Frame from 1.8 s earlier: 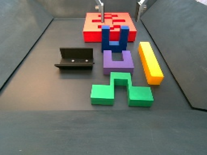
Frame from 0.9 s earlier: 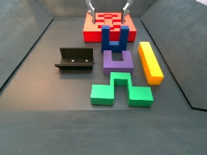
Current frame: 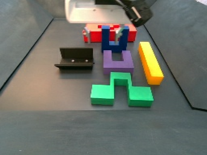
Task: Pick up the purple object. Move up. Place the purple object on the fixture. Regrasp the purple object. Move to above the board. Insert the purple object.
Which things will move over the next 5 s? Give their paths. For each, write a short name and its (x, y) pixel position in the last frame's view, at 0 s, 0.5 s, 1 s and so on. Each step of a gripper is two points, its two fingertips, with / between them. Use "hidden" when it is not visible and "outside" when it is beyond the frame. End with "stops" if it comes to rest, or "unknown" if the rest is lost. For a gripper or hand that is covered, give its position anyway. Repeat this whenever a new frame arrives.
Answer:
gripper: (89, 42)/(113, 43) (96, 43)/(120, 45) (95, 43)/(119, 44) (94, 44)/(116, 46) (98, 47)/(120, 48) (97, 47)/(120, 48) (98, 50)/(120, 50) (97, 51)/(119, 51) (98, 53)/(119, 53) (99, 53)/(121, 53) (101, 52)/(123, 53)

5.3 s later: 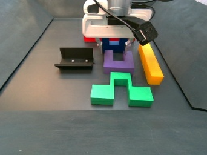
purple U-shaped block: (119, 63) (119, 63) (119, 63) (119, 63) (122, 62) (121, 61) (121, 61) (122, 58) (121, 46) (113, 31) (100, 21)
gripper: (102, 52)/(123, 53) (99, 52)/(120, 53) (97, 55)/(118, 57) (99, 57)/(120, 58) (105, 57)/(115, 57) (105, 55)/(114, 56) (106, 55)/(115, 56) (106, 49)/(116, 50) (106, 43)/(116, 44) (94, 25)/(106, 26) (84, 13)/(96, 13)

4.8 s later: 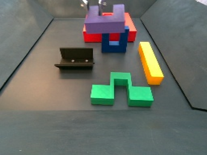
purple U-shaped block: (105, 20) (93, 23) (84, 31) (80, 39) (78, 44) (75, 49) (74, 51) stops
gripper: (88, 16)/(100, 16) (77, 11)/(89, 13) (70, 20)/(82, 22) (64, 25)/(76, 27) (60, 34)/(71, 36) (60, 38)/(70, 39) (57, 41)/(68, 41) (47, 36)/(72, 37) (42, 19)/(68, 24) (36, 12)/(61, 18) (39, 13)/(63, 16)

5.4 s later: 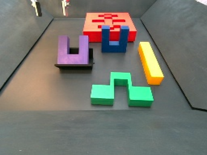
purple U-shaped block: (73, 50) (73, 50) (73, 50) (73, 50) (73, 50) (73, 50) (72, 50) (69, 49) (70, 48) (71, 48) (66, 28)
gripper: (39, 15)/(63, 15) (40, 16)/(66, 15) (46, 24)/(72, 23) (53, 32)/(78, 30) (54, 32)/(78, 30) (47, 37)/(71, 38) (47, 42)/(71, 43) (53, 40)/(64, 41) (55, 40)/(66, 41) (57, 39)/(68, 40) (52, 23)/(64, 24)

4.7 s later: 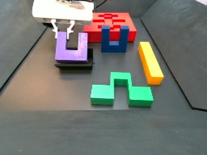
purple U-shaped block: (71, 48) (63, 15) hidden hidden hidden hidden hidden (105, 1) (105, 3) (106, 5) (108, 6)
gripper: (57, 39)/(68, 40) (47, 4)/(60, 5) outside outside outside outside outside outside outside outside outside

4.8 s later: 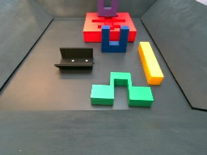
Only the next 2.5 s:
purple U-shaped block: (107, 6) (108, 7) (109, 8) (109, 9) (108, 14) (108, 14)
gripper: outside outside outside (97, 0)/(105, 0) (96, 7)/(103, 8) (96, 8)/(103, 8)

